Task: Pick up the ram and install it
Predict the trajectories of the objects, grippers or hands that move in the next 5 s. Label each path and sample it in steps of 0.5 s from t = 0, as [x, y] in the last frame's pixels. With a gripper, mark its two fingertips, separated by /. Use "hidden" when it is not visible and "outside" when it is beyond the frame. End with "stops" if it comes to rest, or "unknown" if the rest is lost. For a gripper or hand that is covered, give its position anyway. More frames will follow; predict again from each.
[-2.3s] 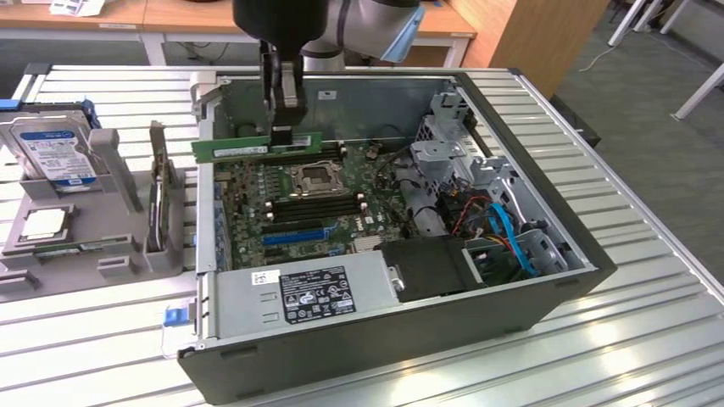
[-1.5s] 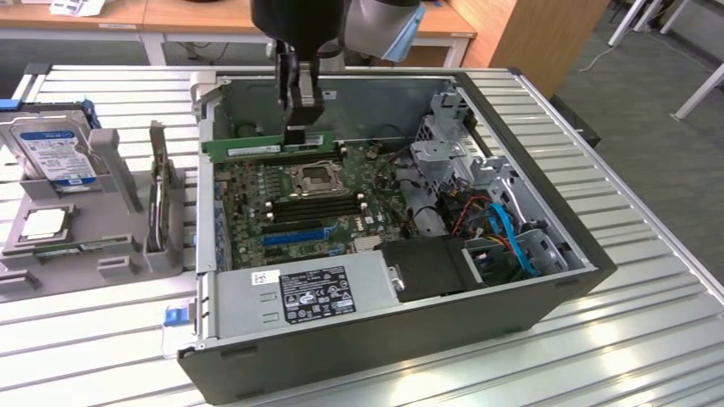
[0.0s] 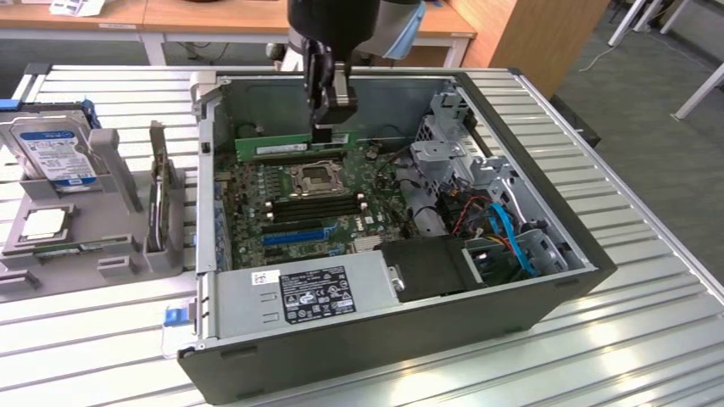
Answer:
green RAM stick: [296, 147] [296, 146] [296, 145] [296, 145] [296, 144] [300, 144] [305, 144] [309, 144] [313, 144] stops
black robot gripper: [321, 144]/[321, 139] [321, 143]/[322, 139] [321, 143]/[322, 139] [321, 143]/[322, 138] [321, 143]/[322, 138] [325, 142]/[326, 138] [329, 142]/[330, 137] [333, 142]/[335, 137] [337, 142]/[338, 137] stops

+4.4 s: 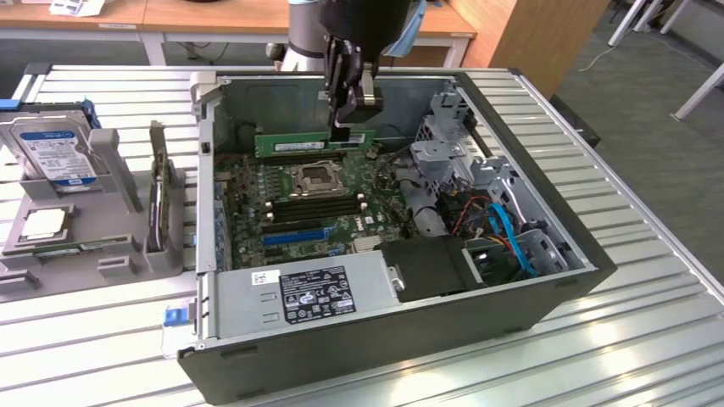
green RAM stick: [315, 144] [315, 144] [315, 142] [315, 140] [313, 137] [313, 133] [312, 130] [312, 128] [311, 126] stops
black robot gripper: [339, 142]/[340, 138] [340, 142]/[341, 137] [340, 140]/[341, 136] [338, 138]/[339, 133] [337, 135]/[338, 130] [336, 131]/[337, 126] [335, 128]/[336, 123] [334, 126]/[335, 121] [333, 123]/[334, 119] stops

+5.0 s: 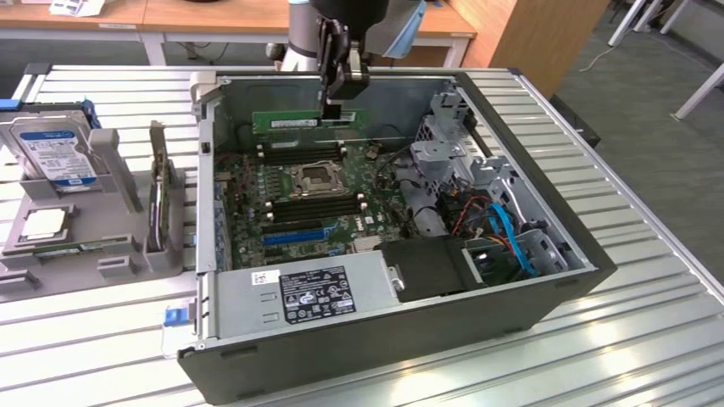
green RAM stick: [310, 121] [309, 125] [307, 130] [307, 134] [307, 139] [308, 142] [308, 144] [309, 145] [310, 145] [315, 145] [318, 145]
black robot gripper: [331, 119]/[333, 114] [331, 123]/[332, 118] [330, 127]/[331, 123] [330, 132]/[331, 127] [330, 136]/[331, 132] [330, 140]/[331, 135] [330, 141]/[331, 137] [330, 142]/[331, 138] [332, 142]/[333, 138] [336, 142]/[337, 138] [340, 142]/[341, 137]

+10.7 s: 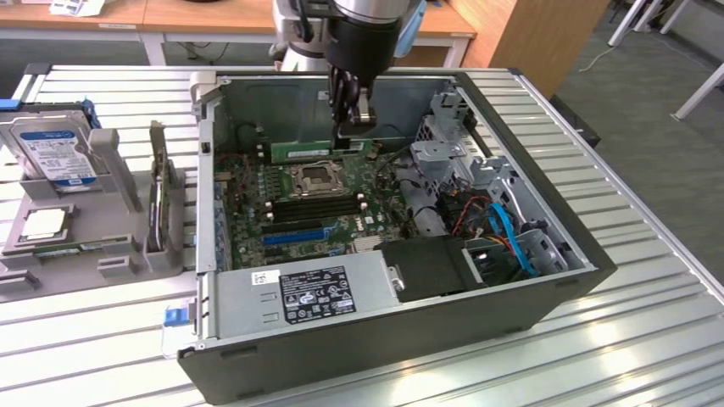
green RAM stick: [321, 151] [320, 154] [320, 157] [320, 160] [319, 163] [319, 165] [319, 168] [318, 171] [318, 173] stops
black robot gripper: [342, 149]/[343, 145] [342, 152]/[343, 147] [341, 155]/[342, 150] [340, 158]/[342, 153] [340, 159]/[342, 155] [340, 163]/[341, 158] [339, 166]/[340, 161] [339, 168]/[340, 164] [339, 171]/[340, 167] stops

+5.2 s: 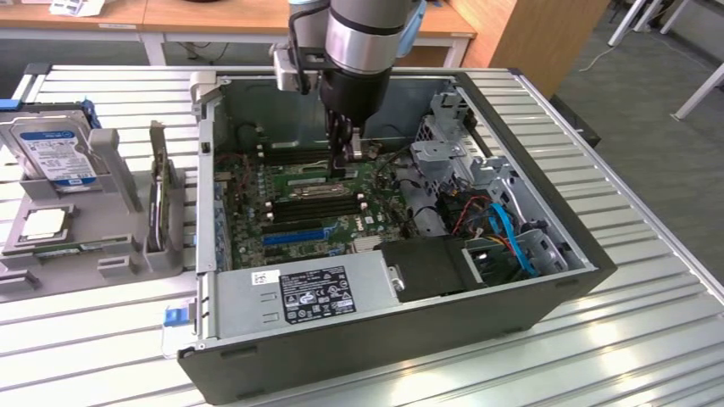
green RAM stick: [317, 180] [317, 184] [317, 186] [317, 189] [317, 191] [317, 193] stops
black robot gripper: [338, 177]/[339, 173] [337, 181]/[338, 177] [336, 184]/[338, 179] [336, 186]/[337, 182] [336, 188]/[337, 184] [335, 190]/[336, 186] [334, 192]/[336, 188] stops

